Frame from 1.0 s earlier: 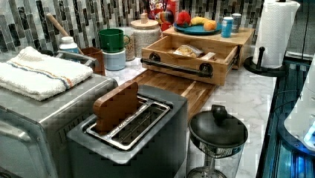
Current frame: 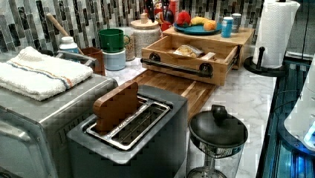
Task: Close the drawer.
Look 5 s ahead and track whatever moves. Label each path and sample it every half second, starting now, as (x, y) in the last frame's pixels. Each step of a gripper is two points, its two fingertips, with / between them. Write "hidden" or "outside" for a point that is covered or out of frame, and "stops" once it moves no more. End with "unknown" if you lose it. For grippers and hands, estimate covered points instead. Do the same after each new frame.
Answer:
wooden drawer with black handle: (189, 59) (189, 59) (189, 59) (189, 59) (189, 59) (190, 58) (195, 53) (200, 49) (203, 46) stops
black robot gripper: (152, 20)/(164, 13) (149, 42)/(169, 35) (150, 65)/(158, 61) (146, 68)/(149, 67) (159, 74)/(161, 73) (170, 74)/(172, 73) (178, 67)/(180, 66) (186, 61)/(187, 60) (191, 56)/(192, 55) stops

